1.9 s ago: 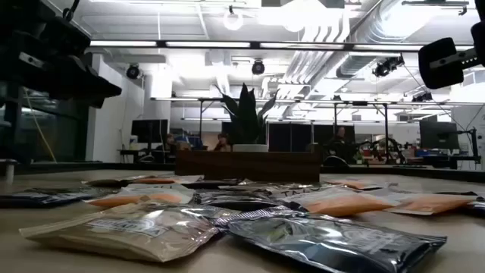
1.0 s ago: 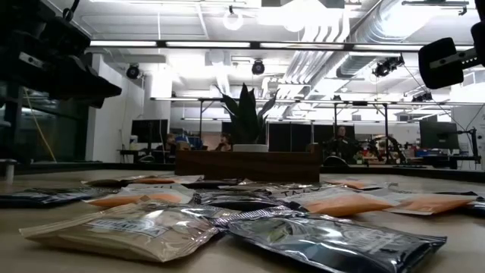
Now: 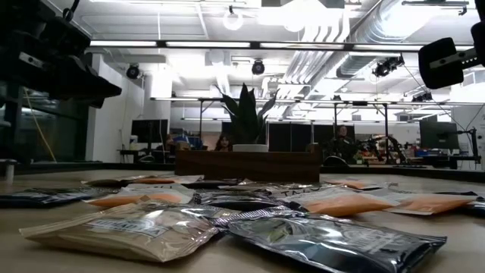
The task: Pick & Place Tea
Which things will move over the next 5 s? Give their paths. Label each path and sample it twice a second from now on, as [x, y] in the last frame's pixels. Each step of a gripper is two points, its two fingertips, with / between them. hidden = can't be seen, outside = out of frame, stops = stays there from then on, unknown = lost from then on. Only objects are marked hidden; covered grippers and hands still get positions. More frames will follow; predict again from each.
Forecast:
robot's right gripper: outside outside outside outside [434, 20]/[434, 20] [379, 42]/[379, 42] [351, 76]/[351, 76] [373, 130]/[382, 138] [381, 151]/[395, 168] [378, 156]/[393, 175] [374, 161]/[391, 180]

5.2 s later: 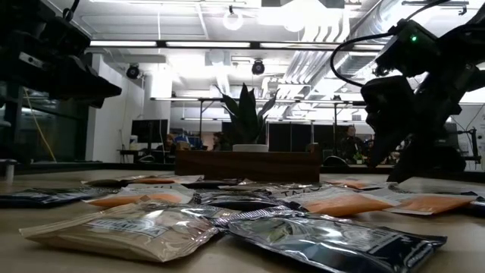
orange and white Tazo tea packet: [358, 184] [358, 184] [357, 184] [357, 184] [357, 184] [357, 184] [357, 184] [359, 184] [366, 184] [377, 184] [356, 169]
robot's right gripper: [367, 168]/[384, 187] [368, 171]/[385, 189] [376, 170]/[393, 191] [377, 181]/[394, 199] [390, 197]/[403, 208] [393, 203]/[403, 210] [393, 205]/[404, 211] [394, 206]/[405, 211] [403, 211]/[404, 211] [397, 189]/[397, 189] [370, 160]/[370, 160]

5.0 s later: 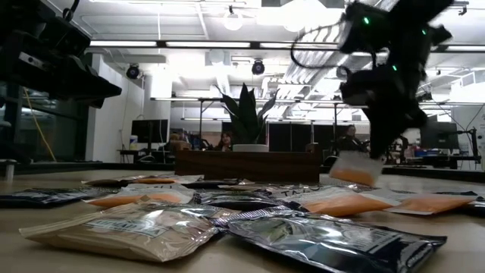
orange and white Tazo tea packet: [356, 169] [345, 140] [327, 130] [310, 127] [295, 132] [289, 142] [287, 151] stops
robot's right gripper: [370, 160]/[370, 160] [358, 126]/[358, 126] [337, 112]/[337, 112] [313, 114]/[313, 114] [298, 113]/[298, 113] [296, 134]/[296, 134] [300, 137]/[300, 136] [296, 134]/[297, 128] [292, 128]/[291, 136] [265, 166]/[267, 169] [262, 171]/[266, 171]

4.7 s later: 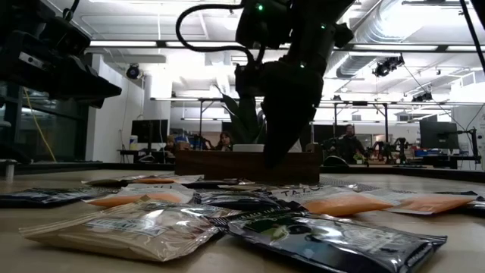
tan foil tea packet: [254, 186] [254, 186] [254, 186] [254, 185] [254, 184] [255, 180] [255, 163] [251, 136] [249, 132] [249, 145] hidden
robot's right gripper: [262, 168]/[264, 169] [253, 178]/[257, 177] [246, 190]/[252, 185] [251, 211]/[257, 207] [256, 210]/[258, 209] [253, 197]/[254, 197] [248, 151]/[248, 151] [242, 115]/[242, 115] [244, 110]/[244, 110] [245, 129]/[245, 129] [246, 137]/[246, 137]

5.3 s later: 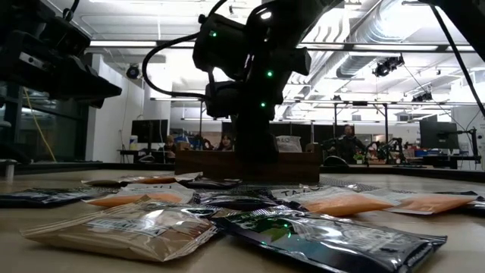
tan foil tea packet: [327, 188] [327, 188] [327, 188] [327, 188] [327, 188] [327, 188] [327, 188] [327, 187] [324, 184] [309, 174] [293, 162]
robot's right gripper: [243, 138]/[243, 137] [239, 145]/[239, 134] [236, 142]/[236, 126] [258, 128]/[261, 115] [313, 145]/[310, 141] [339, 179]/[334, 175] [344, 207]/[341, 201] [348, 212]/[347, 208] [345, 210]/[345, 210] [330, 187]/[330, 187] [301, 153]/[301, 153]

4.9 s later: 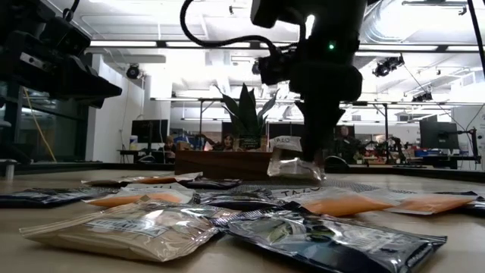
tan foil tea packet: [297, 165] [276, 150] [255, 136] [251, 140] [250, 149] [250, 154] stops
robot's right gripper: [305, 158]/[305, 158] [281, 130]/[281, 130] [263, 108]/[263, 108] [256, 126]/[256, 126] [253, 140]/[253, 139] [255, 144]/[255, 131] [284, 133]/[285, 121] [376, 133]/[371, 124] [461, 160]/[440, 155] outside/[457, 184] [479, 218]/[448, 206]

